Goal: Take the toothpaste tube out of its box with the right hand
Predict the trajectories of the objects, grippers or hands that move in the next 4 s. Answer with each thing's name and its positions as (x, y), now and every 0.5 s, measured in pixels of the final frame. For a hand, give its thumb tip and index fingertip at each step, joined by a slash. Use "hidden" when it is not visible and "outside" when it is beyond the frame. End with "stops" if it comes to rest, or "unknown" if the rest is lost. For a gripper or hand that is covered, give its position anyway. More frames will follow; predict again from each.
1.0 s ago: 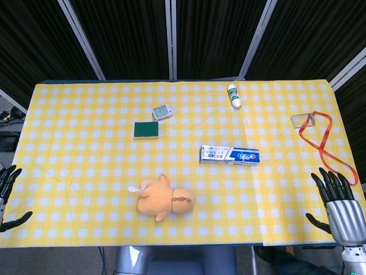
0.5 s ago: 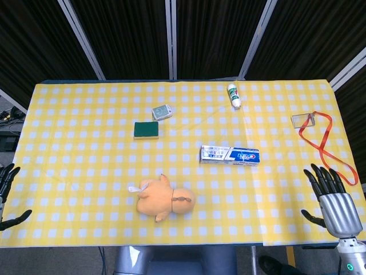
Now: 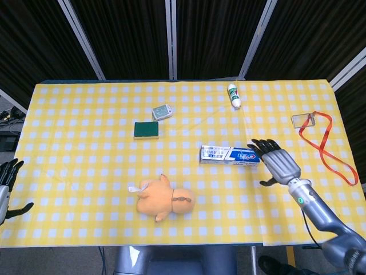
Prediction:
blue and white toothpaste box: (230, 155) (230, 155) (229, 151) (245, 140) (251, 132) (255, 124) (266, 121) (257, 154) (246, 172)
blue toothpaste tube with white cap: hidden hidden hidden hidden hidden (229, 142) (234, 149) (236, 151) (236, 151)
right robot hand: (260, 183)/(248, 145) (240, 168)/(231, 137) (236, 161)/(232, 140) (252, 148)/(237, 132) (261, 140)/(231, 139) (267, 131)/(234, 131) (275, 130)/(250, 121) (268, 165)/(257, 140) (261, 184)/(250, 148)

